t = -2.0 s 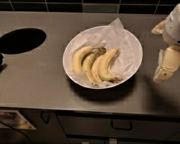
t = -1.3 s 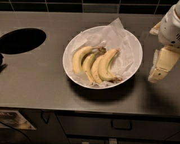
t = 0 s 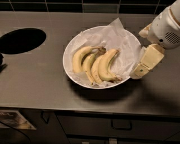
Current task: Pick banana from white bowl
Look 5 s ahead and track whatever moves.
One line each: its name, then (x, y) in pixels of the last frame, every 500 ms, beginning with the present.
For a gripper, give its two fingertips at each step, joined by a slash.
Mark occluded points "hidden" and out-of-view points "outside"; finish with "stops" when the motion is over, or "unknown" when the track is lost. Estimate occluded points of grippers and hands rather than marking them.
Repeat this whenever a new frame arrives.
robot gripper: (132, 77)/(139, 34) (116, 76)/(135, 35) (104, 75)/(131, 35) (102, 73)/(131, 34) (96, 69)/(132, 32) (95, 65)/(143, 33) (93, 64)/(145, 34) (91, 66)/(143, 37) (89, 68)/(138, 43) (93, 68)/(129, 50) (98, 68)/(120, 57)

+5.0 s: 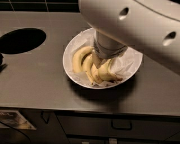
yellow banana: (106, 66) (106, 66) (106, 66) (106, 66) (106, 66) (106, 66) (107, 66) (107, 65) (107, 64) (108, 63) (110, 61)
robot gripper: (98, 68)/(120, 57) (99, 69)/(117, 59) (100, 71)/(117, 62) (98, 72)/(116, 64) (96, 74)/(115, 66) (95, 75)/(114, 67) (95, 76)/(114, 68) (95, 76)/(113, 69) (97, 76)/(111, 70) (99, 76)/(112, 70) (102, 75)/(115, 69)

